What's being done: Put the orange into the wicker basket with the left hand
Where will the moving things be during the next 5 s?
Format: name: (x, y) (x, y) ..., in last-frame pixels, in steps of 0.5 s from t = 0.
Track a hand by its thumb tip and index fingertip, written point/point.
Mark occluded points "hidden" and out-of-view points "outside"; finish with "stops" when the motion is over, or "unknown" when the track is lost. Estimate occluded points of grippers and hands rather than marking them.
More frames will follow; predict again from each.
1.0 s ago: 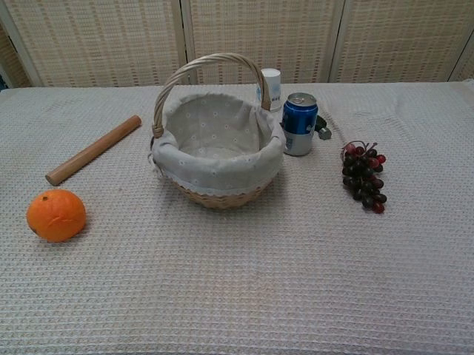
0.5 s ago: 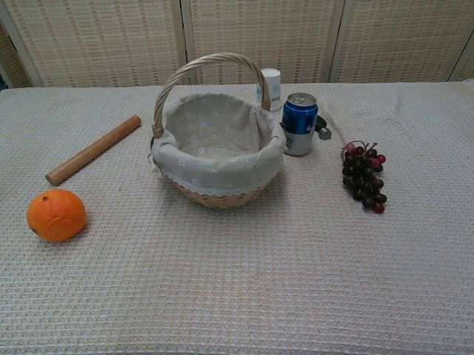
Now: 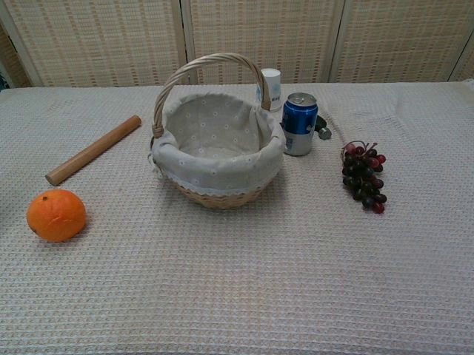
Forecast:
orange: (56, 215) (56, 215) (57, 214) (60, 206) (57, 156) (76, 95) (140, 76) (167, 98) (190, 106) (198, 100) (233, 139)
wicker basket with cloth lining: (218, 144) (218, 144) (218, 144) (218, 144) (218, 144) (218, 144) (220, 144) (236, 144) stops
left hand: outside (7, 228)/(50, 160) (37, 239)/(74, 174) (51, 231)/(82, 173) (50, 182)/(75, 133) (70, 124)/(94, 71) (134, 107)/(156, 50) (159, 125)/(180, 75) (179, 135)/(200, 80) (185, 122)/(208, 61) (154, 114)/(181, 53)

